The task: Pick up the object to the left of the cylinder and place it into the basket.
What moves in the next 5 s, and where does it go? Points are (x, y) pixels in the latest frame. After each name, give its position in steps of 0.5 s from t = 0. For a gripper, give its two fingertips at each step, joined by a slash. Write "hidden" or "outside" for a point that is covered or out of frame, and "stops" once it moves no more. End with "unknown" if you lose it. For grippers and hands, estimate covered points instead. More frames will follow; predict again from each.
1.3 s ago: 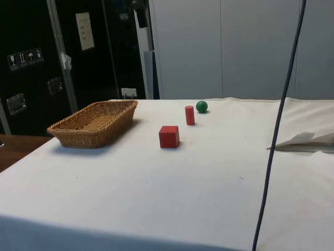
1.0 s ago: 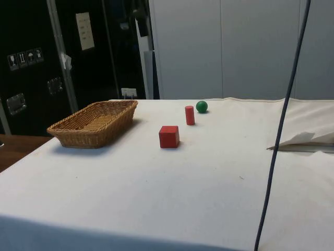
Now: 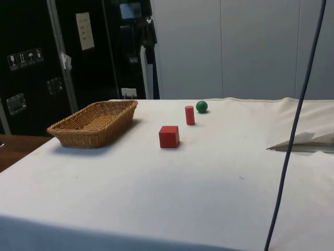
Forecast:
red cube: (169, 137) (169, 137) (169, 137) (169, 137) (169, 137) (169, 137) (171, 134) (162, 126) (148, 113) (132, 98) (117, 88)
black two-finger gripper: (135, 72)/(151, 62) (142, 87)/(156, 75) (150, 102)/(162, 89) (157, 117)/(168, 102) (162, 132)/(172, 115) (165, 139)/(174, 122) (168, 139)/(174, 126) (159, 131)/(165, 118) (144, 117)/(152, 105) (127, 102)/(136, 92) (112, 90)/(121, 82)

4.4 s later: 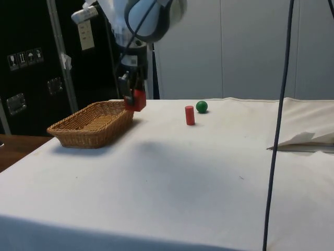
red cube: (135, 100) (120, 90) (106, 85) (101, 96) (98, 105) (97, 113) (97, 119) stops
black two-finger gripper: (130, 104)/(139, 94) (115, 93)/(124, 84) (101, 88)/(111, 79) (96, 99)/(106, 89) (93, 109)/(103, 99) (91, 117)/(102, 106) (89, 121)/(104, 110) (86, 115)/(105, 105) (88, 103)/(107, 94) (93, 97)/(112, 89) (100, 96)/(118, 88)

